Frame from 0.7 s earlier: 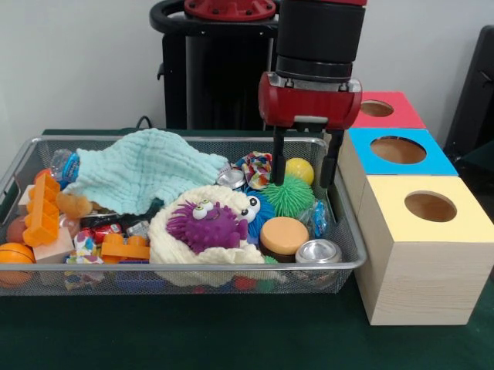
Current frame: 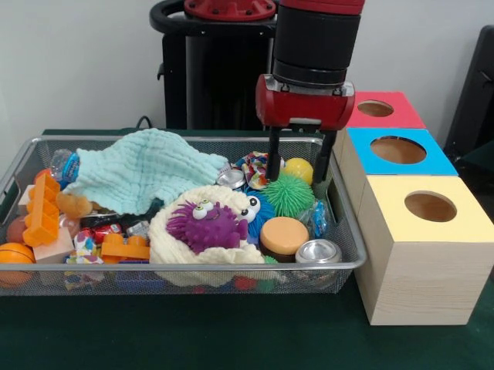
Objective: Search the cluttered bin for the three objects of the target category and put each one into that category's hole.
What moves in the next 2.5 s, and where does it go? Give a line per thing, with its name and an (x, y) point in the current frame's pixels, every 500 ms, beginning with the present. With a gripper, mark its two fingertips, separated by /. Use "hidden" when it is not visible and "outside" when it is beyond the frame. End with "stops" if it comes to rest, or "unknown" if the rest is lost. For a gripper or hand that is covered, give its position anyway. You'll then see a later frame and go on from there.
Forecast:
gripper: (308, 180)/(274, 179) (301, 180)/(267, 179) (272, 188)/(240, 187) (268, 196)/(237, 195) (264, 192)/(236, 191) (264, 191)/(236, 191)

